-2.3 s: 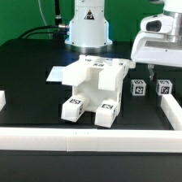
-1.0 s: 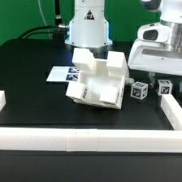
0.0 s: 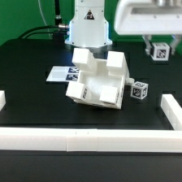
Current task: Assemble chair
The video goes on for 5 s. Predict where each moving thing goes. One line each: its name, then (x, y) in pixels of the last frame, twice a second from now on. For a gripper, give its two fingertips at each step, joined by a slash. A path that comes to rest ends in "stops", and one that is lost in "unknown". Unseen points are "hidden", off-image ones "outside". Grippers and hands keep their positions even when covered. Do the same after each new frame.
white chair assembly: (98, 79) (98, 79) (98, 79) (98, 79) (98, 79) (97, 81) (96, 85) (95, 86) stops
white tagged cube nut: (160, 52) (150, 48) (139, 44) (129, 42) (119, 41) (114, 49) (111, 56) (110, 63) (112, 62) (117, 52) (117, 51)
gripper: (155, 56)/(167, 56) (150, 52)/(162, 52) (129, 46)/(142, 46) (126, 46)/(139, 45) (110, 45)/(123, 44) (108, 47)/(121, 47) (102, 60)/(116, 60) (100, 70)/(114, 70) (104, 63)/(118, 63) (109, 52)/(123, 52) (108, 54)/(122, 54)

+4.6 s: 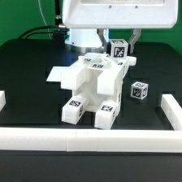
white chair assembly: (95, 87) (95, 87) (94, 87) (92, 88) (89, 89) stops
white tagged cube nut: (119, 49) (117, 52) (115, 57) (113, 58) (110, 59) (109, 60) stops
gripper: (109, 53)/(123, 52) (108, 56)/(121, 56) (108, 59)/(121, 59) (102, 63)/(116, 63) (97, 63)/(118, 63) (91, 64)/(124, 63) (90, 63)/(124, 62) (96, 63)/(121, 62) (101, 63)/(115, 63) (102, 63)/(115, 64) (104, 62)/(115, 65)

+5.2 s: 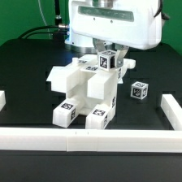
white chair assembly: (88, 90) (89, 90) (89, 90) (89, 90) (89, 90) (89, 90) (89, 90) (89, 90) (90, 91) (92, 91) (95, 92)
white tagged cube nut: (108, 60) (109, 61) (110, 62) (110, 62) (110, 62) (110, 62) (109, 62) (109, 62) (110, 62) (112, 63) (115, 63)
gripper: (105, 62)/(115, 65) (108, 63)/(111, 66) (109, 63)/(111, 67) (106, 62)/(119, 68) (96, 63)/(125, 67) (94, 66)/(128, 68) (101, 68)/(116, 68) (101, 68)/(115, 69) (103, 68)/(115, 70) (106, 67)/(114, 70) (110, 67)/(114, 71)

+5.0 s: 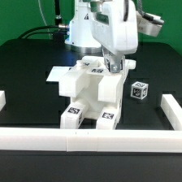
white chair assembly: (95, 92) (96, 92) (97, 92) (97, 92) (97, 92) (98, 92) (99, 93) (100, 93) (100, 93) (102, 93) (105, 94)
white tagged cube nut: (115, 63) (117, 64) (118, 64) (118, 64) (118, 64) (119, 64) (120, 64) (121, 63) (121, 63) (123, 64) (126, 64)
gripper: (110, 67)/(114, 71) (114, 67)/(114, 72) (112, 64)/(118, 73) (105, 65)/(127, 71) (104, 64)/(136, 68) (105, 66)/(136, 67) (113, 66)/(128, 67) (114, 66)/(128, 67) (115, 65)/(127, 68) (118, 65)/(127, 68) (124, 65)/(129, 69)

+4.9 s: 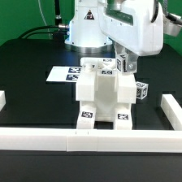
white chair assembly: (105, 94) (106, 94) (107, 94) (107, 94) (107, 94) (106, 94) (107, 94) (108, 94) (110, 94) (112, 94) (113, 94)
white tagged cube nut: (126, 64) (127, 64) (127, 65) (127, 65) (127, 65) (127, 65) (127, 65) (128, 65) (130, 65) (133, 65) (134, 65)
gripper: (123, 65)/(129, 69) (121, 63)/(133, 72) (115, 63)/(139, 71) (111, 65)/(145, 69) (109, 67)/(145, 68) (118, 67)/(136, 67) (119, 67)/(135, 68) (120, 66)/(134, 69) (123, 66)/(134, 70) (127, 66)/(135, 70) (124, 63)/(143, 72)

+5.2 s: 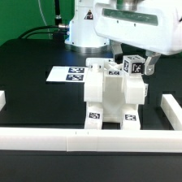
white chair assembly: (113, 94) (113, 94) (113, 94) (113, 94) (115, 95) (115, 95) (116, 95) stops
white tagged cube nut: (134, 65) (134, 65) (134, 65) (135, 65) (136, 65) (136, 65) (137, 65) (138, 66) stops
gripper: (121, 64)/(145, 72) (117, 66)/(151, 71) (117, 69)/(153, 70) (125, 69)/(145, 69) (128, 69)/(143, 70) (128, 68)/(142, 71) (130, 68)/(142, 71) (132, 68)/(141, 72) (129, 64)/(151, 73) (126, 65)/(158, 72) (122, 68)/(158, 70)

